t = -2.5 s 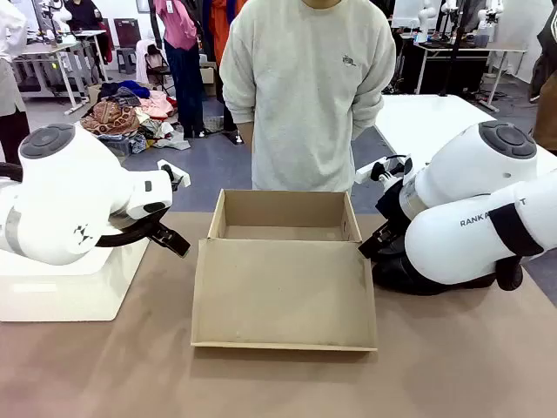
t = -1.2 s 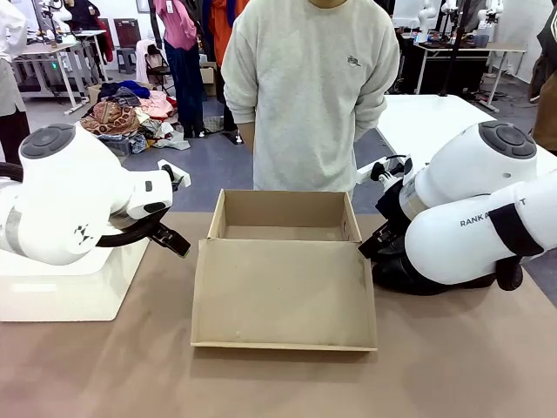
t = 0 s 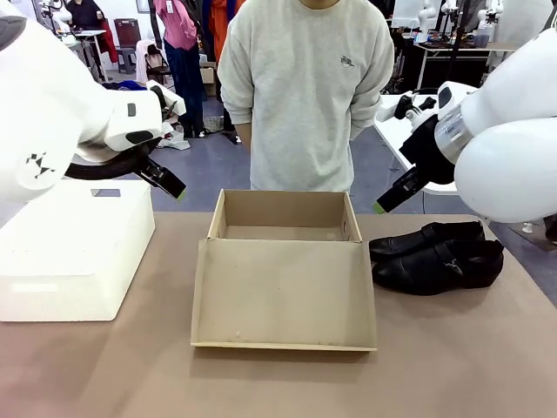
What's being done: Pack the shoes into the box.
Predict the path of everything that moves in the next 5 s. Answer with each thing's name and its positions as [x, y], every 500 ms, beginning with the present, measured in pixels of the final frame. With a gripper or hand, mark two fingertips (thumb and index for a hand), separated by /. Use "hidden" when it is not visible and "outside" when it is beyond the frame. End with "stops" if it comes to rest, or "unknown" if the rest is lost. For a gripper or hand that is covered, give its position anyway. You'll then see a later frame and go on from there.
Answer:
white tissue paper: [61, 237] [61, 237] [61, 237] [61, 237] [61, 237] [60, 221] [75, 179] [166, 135] [248, 153] [284, 183] [293, 191]
hand on the left: outside outside outside outside outside [48, 189]/[24, 187] [73, 96]/[62, 97] [170, 30]/[161, 35] [219, 85]/[211, 101] [235, 162]/[221, 181] [243, 187]/[225, 208]
hand on the right: outside outside outside outside outside [322, 192]/[327, 203] [303, 182]/[308, 192] [275, 149]/[281, 160] [311, 140]/[314, 158] [330, 123]/[334, 146] [335, 130]/[342, 153]
robot's left gripper: [180, 196]/[148, 175] [173, 182]/[149, 156] [171, 167]/[156, 140] [166, 157]/[153, 131] stops
robot's right gripper: [404, 187]/[375, 209] [410, 171]/[388, 193] [408, 152]/[396, 175] [402, 147]/[396, 169] [404, 150]/[397, 171] [405, 150]/[398, 171] [420, 134]/[413, 157] [437, 139]/[443, 166] [447, 148]/[456, 173] [446, 148]/[455, 173] [447, 155]/[456, 180]

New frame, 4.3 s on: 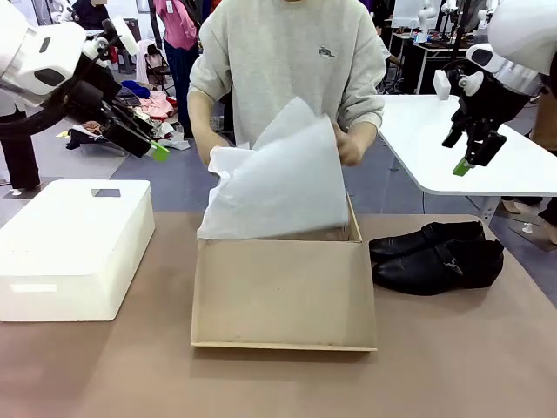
white tissue paper: [279, 179] [291, 189] [298, 194] [295, 214] [293, 234] [291, 253] [285, 263] [286, 264] [287, 266] stops
hand on the left: [230, 146]/[218, 163] [242, 185]/[224, 207] [245, 192]/[227, 208] [241, 218]/[226, 235] [237, 245]/[225, 261] [233, 272]/[225, 287] [230, 275]/[218, 296] [218, 296]/[196, 299] [250, 280]/[239, 292] [238, 267]/[232, 279] [227, 254]/[225, 266]
hand on the right: [333, 125]/[335, 148] [325, 120]/[332, 142] [350, 145]/[355, 170] [327, 175]/[333, 193] [303, 205]/[312, 217] [280, 235]/[290, 240] [261, 233]/[266, 241] [291, 233]/[296, 249] [245, 233]/[250, 249] [275, 216]/[278, 231] [306, 199]/[305, 213]
robot's right gripper: [446, 149]/[455, 174] [446, 149]/[455, 174] [454, 168]/[466, 193] [456, 182]/[467, 205] [449, 194]/[460, 216] [443, 206]/[454, 228] [444, 211]/[454, 233] [443, 219]/[453, 240] [443, 226]/[450, 241] [444, 233]/[446, 238] [445, 234]/[445, 235]

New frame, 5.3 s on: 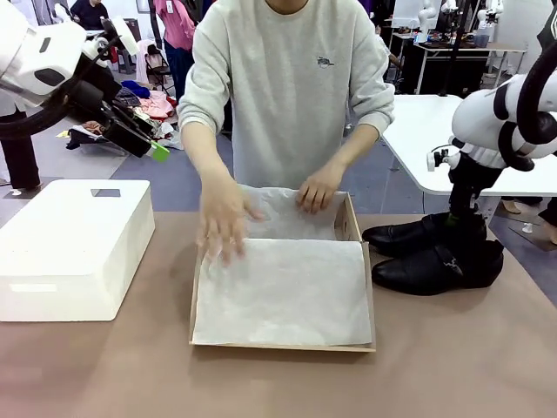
black leather shoe: [430, 236] [439, 219] [452, 204] [454, 195] [456, 186] [446, 184] [411, 170] [364, 169] [328, 182] [313, 197] [308, 202]
hand on the left: [264, 218]/[241, 257] [256, 261]/[246, 292] [199, 150]/[185, 160] [219, 170]/[208, 181] [238, 190]/[231, 202] outside outside outside outside outside outside
hand on the right: [298, 201]/[305, 211] [301, 202]/[309, 212] [314, 162]/[332, 174] [328, 178]/[339, 190] [342, 193]/[346, 206] outside outside outside outside outside outside
robot's right gripper: [447, 226]/[447, 227] [456, 210]/[456, 211] [468, 194]/[468, 195] [473, 178]/[473, 179] [473, 175]/[473, 175] [467, 173]/[467, 174] [430, 159]/[430, 160] [384, 158]/[383, 158] [349, 171]/[349, 172] [334, 186]/[334, 186] [332, 191]/[332, 192]

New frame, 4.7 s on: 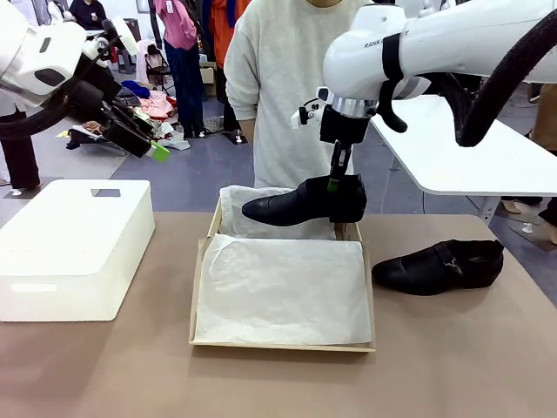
black leather shoe: [310, 202] [306, 202] [300, 202] [290, 206] [287, 214] [285, 222] [287, 229] [290, 234] stops
robot's right gripper: [331, 190]/[331, 191] [332, 191]/[332, 192] [321, 190]/[321, 191] [311, 193]/[311, 194] [307, 202]/[307, 203] [304, 211]/[304, 212] [306, 217]/[306, 220] [310, 202]/[309, 212] [315, 179]/[313, 196] [316, 178]/[315, 195] [345, 144]/[346, 163]

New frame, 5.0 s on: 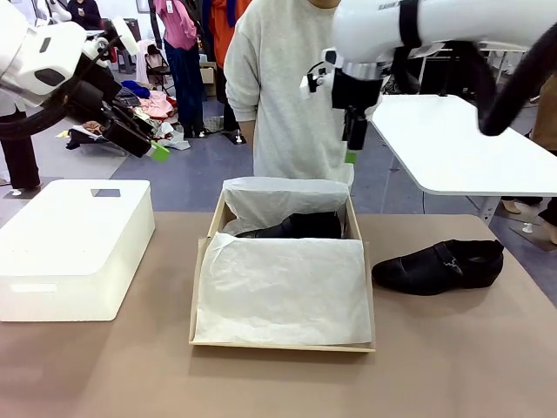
black leather shoe: [290, 234] [290, 234] [290, 234] [290, 230] [290, 220] [291, 221] [292, 223] stops
hand on the left: outside [248, 184]/[242, 196] [242, 186]/[236, 199] [243, 168]/[237, 178] [261, 192]/[263, 210] [265, 208]/[273, 226] [268, 202]/[273, 221] [270, 193]/[273, 215] [242, 169]/[237, 175] [231, 173]/[224, 178] [254, 188]/[242, 207]
hand on the right: outside [357, 194]/[362, 205] [327, 201]/[327, 211] [302, 211]/[299, 223] [295, 206]/[303, 229] [303, 211]/[301, 227] [305, 214]/[300, 229] [306, 216]/[299, 231] [324, 187]/[322, 197] [338, 171]/[343, 178] [313, 193]/[320, 209]
robot's right gripper: [345, 144]/[346, 163] [393, 150]/[399, 172] [411, 168]/[418, 191] [410, 168]/[418, 192] [412, 169]/[420, 192] [443, 180]/[451, 203] [460, 197]/[469, 222] [456, 209]/[466, 233] [455, 210]/[465, 235] [457, 211]/[466, 235] [460, 219]/[470, 243]

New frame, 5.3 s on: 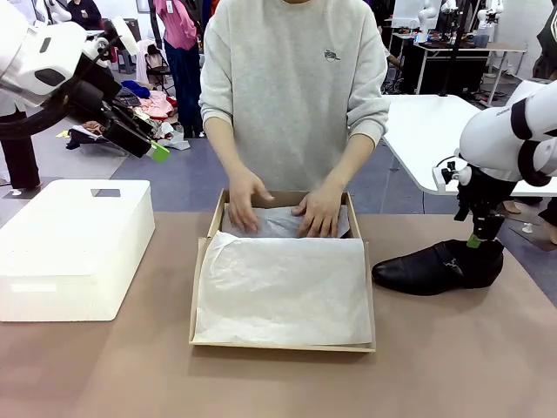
black leather shoe with buckle: [441, 268] [441, 268] [441, 268] [441, 268] [443, 262] [446, 253] [449, 222] [436, 206] [430, 203] [418, 194] [396, 175]
hand on the left: [272, 199]/[258, 229] [276, 210]/[263, 233] [272, 198]/[263, 217] [272, 168]/[265, 180] [266, 163]/[260, 171] [255, 177]/[250, 185] outside outside outside outside outside
hand on the right: [292, 212]/[299, 235] [300, 231]/[311, 242] [309, 213]/[316, 226] [340, 202]/[345, 210] [356, 203]/[362, 208] [354, 204]/[358, 210] outside outside outside outside outside
robot's right gripper: [459, 222]/[469, 246] [458, 230]/[469, 254] [455, 236]/[466, 259] [458, 247]/[464, 258] [462, 253]/[463, 254] [466, 248]/[466, 249] [474, 217]/[474, 218] [456, 196]/[456, 197] [456, 199]/[456, 199] [446, 191]/[445, 192] [423, 180]/[422, 180]

